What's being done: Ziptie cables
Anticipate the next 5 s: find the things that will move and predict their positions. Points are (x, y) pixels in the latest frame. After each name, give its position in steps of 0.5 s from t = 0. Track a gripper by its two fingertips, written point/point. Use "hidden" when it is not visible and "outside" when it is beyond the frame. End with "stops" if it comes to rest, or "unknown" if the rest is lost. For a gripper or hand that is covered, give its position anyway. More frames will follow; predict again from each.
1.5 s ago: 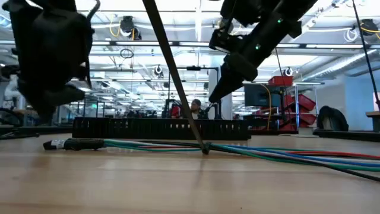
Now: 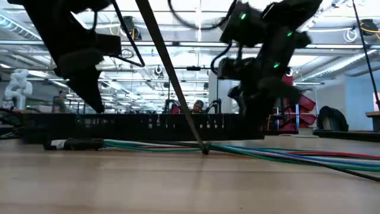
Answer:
black slotted cable duct: (143, 128) (151, 129) (159, 130) stops
multicolored cable bundle: (220, 151) (220, 151) (220, 151) (220, 151) (220, 151) (220, 151) (223, 143) (227, 130) (236, 108) (236, 91) (217, 85)
black zip tie: (171, 73) (170, 73) (170, 73) (150, 89) (126, 110) (101, 131) (114, 165) (122, 181) (148, 163) (183, 145) (177, 139)
left gripper: (103, 112)/(99, 113) (104, 119)/(97, 121) (104, 126)/(94, 128) (103, 133)/(92, 135) (101, 139)/(91, 142) (99, 146)/(89, 149) (113, 119)/(102, 123) (127, 86)/(117, 89) (140, 43)/(130, 48) (137, 29)/(127, 34) (114, 52)/(106, 56)
right gripper: (252, 134)/(248, 126) (252, 117)/(248, 110) (252, 100)/(249, 95) (260, 79)/(259, 76) (270, 57)/(272, 58) (280, 34)/(285, 39) (261, 79)/(260, 77) (243, 112)/(238, 105) (244, 124)/(239, 117) (255, 125)/(250, 118) (245, 111)/(241, 106)

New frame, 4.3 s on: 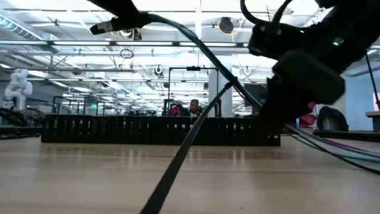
multicolored cable bundle: (243, 93) (224, 87) (205, 82) (190, 87) (183, 105) (183, 117) (186, 127) (186, 131) (186, 133) (186, 134) (189, 134)
black zip tie: (186, 147) (179, 141) (173, 135) (167, 138) (157, 119) (153, 70) (163, 59) (166, 60) (163, 60) (160, 61) (164, 61)
left gripper: (146, 20)/(136, 26) (123, 43)/(114, 48) (100, 66)/(93, 69) (85, 88)/(79, 90) (85, 103)/(79, 106) (88, 110)/(82, 113) (88, 113)/(82, 116) (92, 115)/(88, 118) (109, 115)/(105, 118) (126, 114)/(122, 118) (139, 119)/(134, 123)
right gripper: (259, 130)/(254, 123) (249, 116)/(244, 111) (240, 103)/(235, 99) (238, 102)/(234, 99) (246, 118)/(241, 115) (249, 125)/(243, 123) (247, 127)/(242, 125) (246, 128)/(240, 125) outside outside outside

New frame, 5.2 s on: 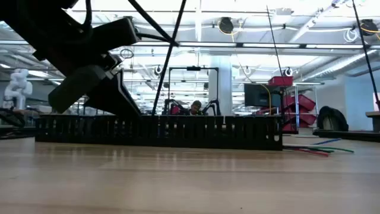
multicolored cable bundle: (190, 134) (185, 134) (179, 134) (178, 134) (178, 134) (178, 134) (178, 134) (179, 135) (189, 136) (195, 137) (193, 137)
black zip tie: (166, 62) (184, 62) (202, 62) (205, 62) (201, 62) (195, 62) (191, 62) (187, 72) (174, 108) (134, 123) (96, 118)
left gripper: (144, 121)/(140, 124) (154, 120)/(150, 123) (165, 120)/(161, 123) (167, 119)/(163, 122) (167, 119)/(163, 122) (167, 119)/(163, 122) (167, 119)/(163, 122) (167, 119)/(163, 122) (171, 119)/(166, 122) (160, 111)/(156, 114) (159, 63)/(154, 70)
right gripper: outside outside (198, 78)/(195, 73) (190, 106)/(187, 102) (182, 105)/(180, 100) (174, 107)/(172, 101) (169, 110)/(166, 105) (168, 117)/(166, 111) (172, 127)/(170, 119) (187, 48)/(186, 66) (241, 36)/(241, 49)

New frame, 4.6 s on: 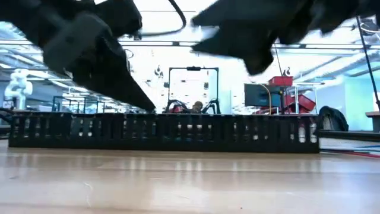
black slotted cable duct: (164, 132) (163, 132) (163, 132) (151, 132) (144, 132) (151, 132) (144, 132) (134, 131) stops
multicolored cable bundle: (195, 137) (193, 137) (193, 137) (182, 137) (175, 137) (181, 137) (174, 136) (164, 136) (160, 136) stops
black zip tie: (123, 122) (89, 117) (62, 72) (67, 67) (62, 66) (56, 82) (51, 87) (44, 97) (42, 104) stops
left gripper: (156, 108)/(151, 111) (160, 52)/(154, 59) outside outside (118, 46)/(112, 33) (76, 119)/(75, 108) (58, 143)/(60, 134) (65, 135)/(68, 128) (67, 109)/(68, 101) (60, 71)/(58, 59) (88, 26)/(87, 16)
right gripper: (192, 21)/(191, 48) (254, 39)/(253, 49) (316, 109)/(312, 105) (287, 128)/(284, 120) (268, 132)/(266, 121) (276, 137)/(275, 127) (267, 137)/(265, 128) (249, 131)/(246, 123) (239, 111)/(236, 105) (235, 84)/(232, 79) (200, 40)/(198, 29)

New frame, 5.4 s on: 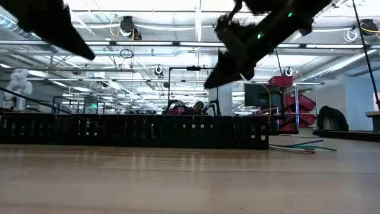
long black duct cover: hidden hidden hidden hidden hidden (204, 108) (207, 140) stops
left gripper: (94, 56)/(91, 59) (91, 88)/(87, 91) (90, 106)/(87, 108) (99, 95)/(96, 98) (109, 82)/(106, 87) (113, 91)/(110, 96) (128, 103)/(125, 108) (130, 76)/(127, 79) (124, 72)/(121, 75) (115, 84)/(112, 87) (108, 99)/(105, 102)
right gripper: (207, 89)/(204, 86) (219, 117)/(216, 114) (227, 135)/(225, 131) (233, 130)/(230, 126) (242, 106)/(238, 102) (248, 74)/(243, 69) (242, 69)/(238, 66) (242, 117)/(239, 113) (238, 135)/(235, 132) (216, 124)/(212, 120) (208, 129)/(205, 124)

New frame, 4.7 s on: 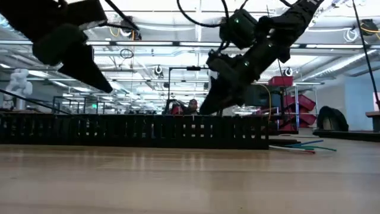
long black duct cover: (205, 140) (205, 140) (204, 140) (208, 135) (213, 121) (217, 104) (217, 94) (214, 88) (211, 83) (214, 65) (216, 65)
left gripper: (112, 89)/(109, 93) (104, 105)/(102, 108) (104, 105)/(102, 108) (105, 105)/(102, 108) (120, 96)/(117, 99) (138, 85)/(135, 88) (144, 81)/(140, 85) (143, 83)/(137, 88) (141, 85)/(134, 90) (142, 67)/(134, 72) (138, 56)/(131, 62)
right gripper: (202, 116)/(199, 112) (211, 137)/(208, 133) (210, 138)/(208, 134) (218, 132)/(215, 128) (222, 116)/(220, 112) (226, 98)/(223, 94) (228, 86)/(225, 81) (230, 79)/(227, 73) (232, 71)/(229, 64) (239, 62)/(236, 56) (236, 89)/(232, 80)

